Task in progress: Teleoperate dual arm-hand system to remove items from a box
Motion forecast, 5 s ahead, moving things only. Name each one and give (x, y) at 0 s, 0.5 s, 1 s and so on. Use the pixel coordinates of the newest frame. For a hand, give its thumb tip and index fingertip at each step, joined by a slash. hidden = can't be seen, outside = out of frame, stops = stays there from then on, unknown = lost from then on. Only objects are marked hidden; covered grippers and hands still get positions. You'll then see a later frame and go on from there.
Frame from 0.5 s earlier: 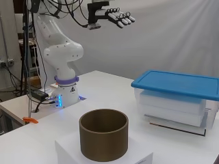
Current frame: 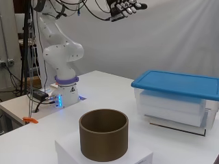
blue plastic lid: (181, 84) (181, 84) (181, 84) (181, 84) (181, 84) (181, 84) (184, 82) (191, 71) (199, 55) (182, 54) (149, 63)
clear plastic bin: (179, 101) (179, 101) (179, 101) (179, 101) (179, 101) (179, 101) (180, 98) (182, 96) (180, 99) stops
five-fingered robot hand: (146, 6)/(140, 6) (143, 24)/(143, 22) (140, 41)/(146, 39) (138, 52)/(147, 49) (138, 64)/(150, 59) (137, 77)/(154, 68) (141, 74)/(158, 65) (158, 53)/(171, 47) (177, 30)/(186, 26) (167, 28)/(175, 25) (140, 38)/(147, 36)

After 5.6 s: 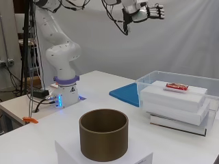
red snack packet: (177, 87) (177, 87) (177, 87) (177, 87) (177, 87) (177, 87) (172, 74) (162, 53) (137, 71) (106, 95) (99, 131)
five-fingered robot hand: (154, 16)/(163, 8) (160, 38)/(177, 29) (163, 49)/(181, 42) (165, 59)/(184, 54) (167, 69)/(187, 67) (170, 80)/(188, 81) (167, 71)/(175, 72) (157, 48)/(163, 48) (133, 66)/(137, 67) (108, 85)/(104, 88) (120, 99)/(96, 107)

